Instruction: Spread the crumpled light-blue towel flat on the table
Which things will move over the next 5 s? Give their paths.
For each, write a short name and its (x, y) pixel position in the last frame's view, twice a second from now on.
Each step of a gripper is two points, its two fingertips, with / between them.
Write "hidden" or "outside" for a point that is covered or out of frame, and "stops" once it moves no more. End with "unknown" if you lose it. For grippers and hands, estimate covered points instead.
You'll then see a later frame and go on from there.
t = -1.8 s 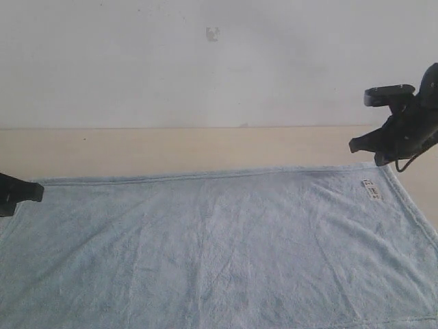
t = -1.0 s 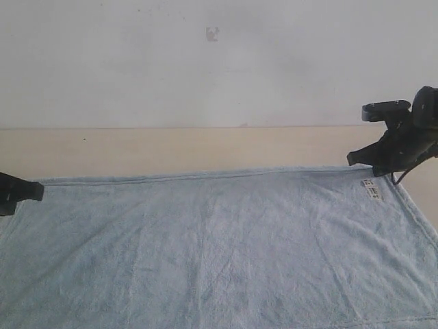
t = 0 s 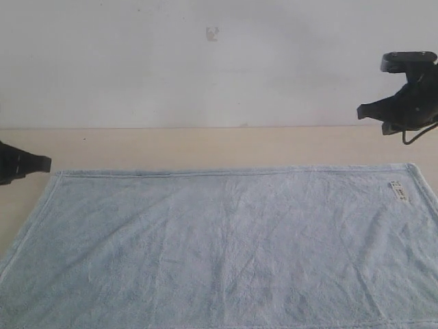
robot's left gripper: (22, 174)/(25, 174) (62, 169)/(64, 169) (70, 173)/(72, 173) (61, 181)/(63, 181) (51, 141)/(53, 141) (24, 108)/(27, 109) outside outside outside stops
robot's right gripper: (384, 132)/(384, 132) (323, 125)/(323, 125) (320, 142)/(320, 142) (318, 142)/(318, 142) (319, 131)/(319, 131) (349, 97)/(350, 97) (386, 104)/(386, 104) (421, 148)/(421, 148) (423, 167)/(423, 167) (423, 167)/(423, 167) (437, 152)/(437, 152)

